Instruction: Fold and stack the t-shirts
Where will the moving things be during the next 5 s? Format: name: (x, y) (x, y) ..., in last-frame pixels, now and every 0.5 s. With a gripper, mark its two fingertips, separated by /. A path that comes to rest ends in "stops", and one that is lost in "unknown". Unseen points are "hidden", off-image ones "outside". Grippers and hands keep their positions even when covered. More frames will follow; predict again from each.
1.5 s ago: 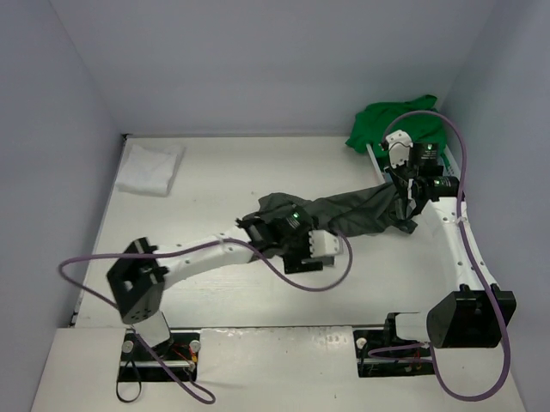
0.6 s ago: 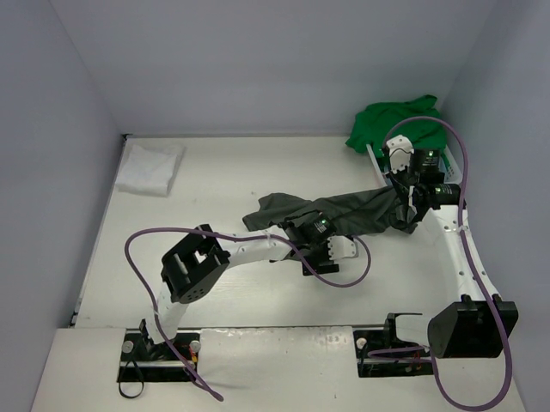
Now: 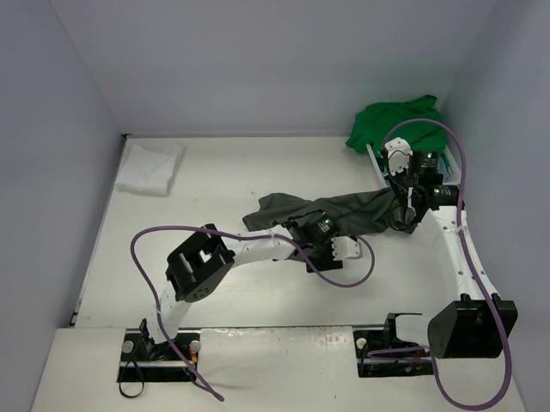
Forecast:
dark grey t-shirt: (333, 214) (331, 214) (328, 215) (306, 209) (275, 211) (247, 234) (255, 266) (268, 258) (272, 233) (268, 228) (267, 226)
robot's left gripper: (318, 252)/(320, 266) (310, 256)/(310, 256) (273, 202)/(273, 202) (245, 183)/(245, 183) (186, 146)/(186, 146) (128, 175)/(128, 175) (143, 186)/(143, 186) (192, 163)/(192, 163) (205, 150)/(205, 150) (206, 153)/(206, 153) (207, 144)/(207, 144)
robot's right gripper: (403, 192)/(403, 192) (403, 192)/(403, 192) (401, 191)/(401, 191) (376, 192)/(376, 192) (391, 180)/(391, 180) (401, 187)/(401, 187) (416, 184)/(416, 184) (387, 187)/(387, 187) (357, 188)/(357, 188) (348, 185)/(348, 185) (338, 162)/(338, 162)

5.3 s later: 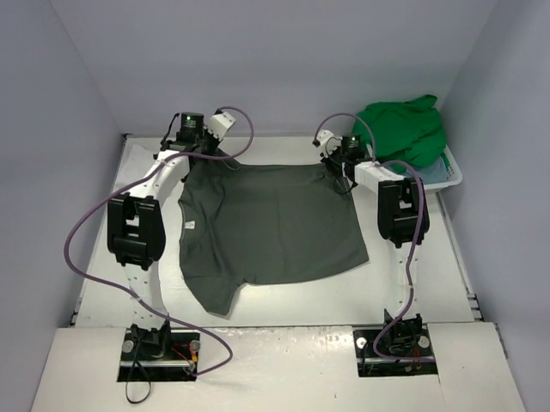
dark grey t-shirt: (267, 225) (269, 222) (270, 218) (270, 217) (270, 215) stops
robot's left gripper: (209, 152)/(209, 152) (212, 153)/(212, 153) (211, 153)/(211, 153) (208, 139)/(214, 144) (204, 148)/(213, 155) (199, 140)/(210, 147) (202, 152)/(213, 159) (207, 153)/(217, 160) (207, 154)/(217, 160) (204, 166)/(214, 173) (204, 197)/(213, 206)
robot's right gripper: (330, 167)/(330, 167) (333, 160)/(335, 158) (338, 160)/(341, 158) (333, 173)/(336, 170) (335, 173)/(336, 172) (334, 154)/(337, 152) (337, 154)/(341, 151) (340, 153)/(347, 147) (343, 148)/(353, 140) (342, 146)/(352, 138) (345, 213)/(351, 204)

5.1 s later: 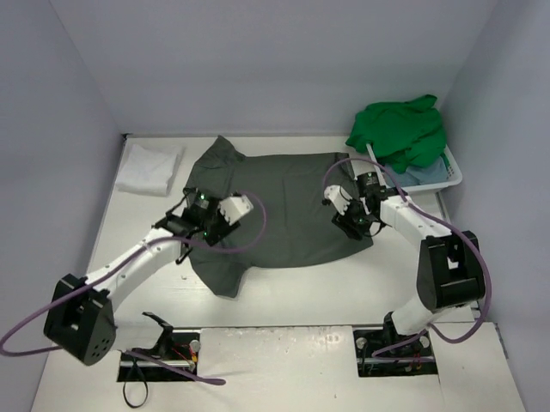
robot's left gripper: (209, 221)/(217, 232) (211, 248)/(217, 260) (215, 271)/(219, 284) (216, 273)/(219, 285) (217, 275)/(220, 287) (224, 275)/(227, 291) (227, 283)/(230, 299) (230, 281)/(232, 296) (237, 287)/(237, 288) (228, 279)/(228, 279) (220, 262)/(220, 262)
robot's right gripper: (349, 236)/(354, 228) (356, 247)/(360, 238) (358, 257)/(361, 247) (357, 260)/(360, 251) (358, 253)/(358, 253) (358, 253)/(358, 253) (358, 247)/(358, 247) (358, 247)/(358, 247) (358, 246)/(358, 246) (359, 243)/(359, 243) (358, 231)/(358, 231)

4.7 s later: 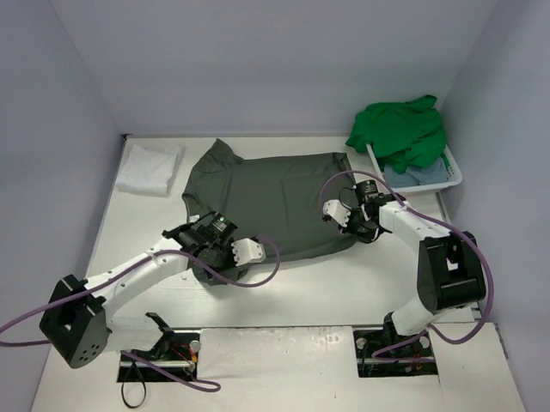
dark grey t-shirt: (270, 210) (271, 206) (272, 202) (273, 198) (273, 196) (272, 195) (272, 193) (273, 192) (273, 192) (273, 192) (272, 197)
robot's left gripper: (222, 271)/(222, 271) (217, 250)/(217, 250) (218, 226)/(218, 226) (216, 223)/(216, 223) (214, 217)/(214, 217) (213, 211)/(213, 211) (212, 207)/(213, 210) (205, 190)/(209, 196) (199, 183)/(204, 188) (211, 198)/(211, 198) (218, 206)/(218, 206)
robot's right gripper: (359, 239)/(359, 239) (356, 226)/(356, 226) (356, 217)/(356, 217) (354, 202)/(354, 202) (346, 200)/(346, 200) (344, 188)/(344, 188) (343, 192)/(343, 192) (344, 193)/(345, 191) (347, 179)/(352, 174) (339, 173)/(339, 173) (328, 187)/(328, 187)

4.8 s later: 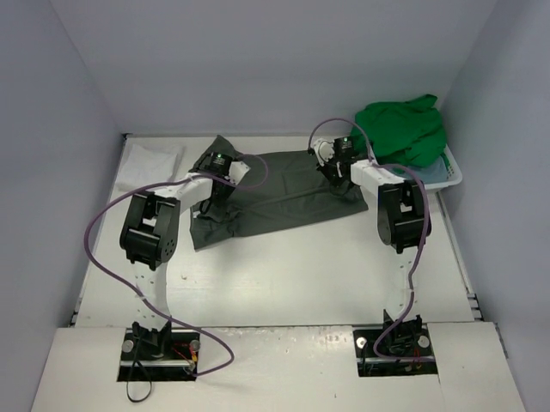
dark grey t-shirt: (273, 192) (269, 204) (264, 216) (260, 227) stops
robot's left gripper: (217, 204)/(217, 204) (216, 211)/(216, 211) (206, 238)/(206, 238) (199, 211)/(207, 217) (188, 185)/(197, 190) (185, 188)/(194, 193) (186, 191)/(195, 196) stops
robot's right gripper: (330, 182)/(330, 182) (334, 202)/(334, 202) (339, 221)/(339, 221) (336, 207)/(336, 207) (324, 178)/(328, 172) (330, 168)/(335, 162) (330, 171)/(336, 164) (333, 170)/(339, 165) (333, 172)/(339, 167) (337, 165)/(344, 160) (329, 175)/(337, 169)

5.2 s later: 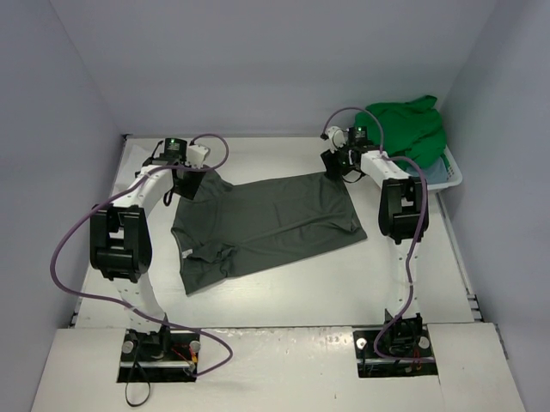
robot's left gripper: (183, 193)/(192, 197) (184, 193)/(192, 197) (188, 192)/(196, 196) (195, 174)/(203, 178) (198, 169)/(207, 172) (201, 173)/(210, 175) (208, 177)/(212, 178) (206, 180)/(206, 180) (202, 174)/(202, 174) (203, 183)/(203, 183) (201, 184)/(201, 184)
robot's right gripper: (329, 174)/(337, 169) (329, 173)/(333, 170) (330, 173)/(330, 173) (328, 173)/(328, 173) (328, 177)/(328, 177) (328, 177)/(328, 177) (328, 178)/(328, 178) (327, 178)/(327, 178) (327, 170)/(327, 170) (326, 174)/(326, 174) (330, 181)/(330, 181)

